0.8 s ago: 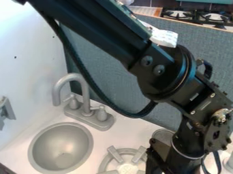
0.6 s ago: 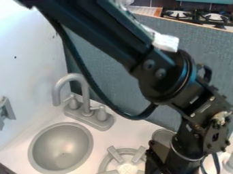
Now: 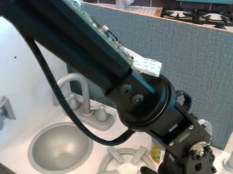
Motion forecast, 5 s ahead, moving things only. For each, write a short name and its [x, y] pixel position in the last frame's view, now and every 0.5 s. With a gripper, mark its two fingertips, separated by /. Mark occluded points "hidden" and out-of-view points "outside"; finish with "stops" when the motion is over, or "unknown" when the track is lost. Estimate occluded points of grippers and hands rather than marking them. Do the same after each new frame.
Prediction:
white salt shaker with silver cap: hidden hidden hidden hidden hidden [129, 162] [119, 154] [128, 152] [130, 157] [129, 162] [127, 163]
black robot gripper: outside outside outside outside outside [122, 163]/[140, 172] [108, 155]/[126, 164] [118, 150]/[135, 158] [120, 155]/[136, 163] [119, 160]/[134, 169] [118, 162]/[133, 170]

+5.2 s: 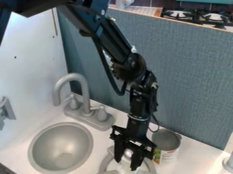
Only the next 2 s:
white salt shaker with silver cap: [127, 163] [124, 168] [125, 168] [126, 167] [127, 167]
black robot gripper: [118, 162]/[133, 171] [115, 168]/[131, 173] [114, 169]/[132, 173] [113, 169]/[136, 173] [111, 169]/[140, 173]

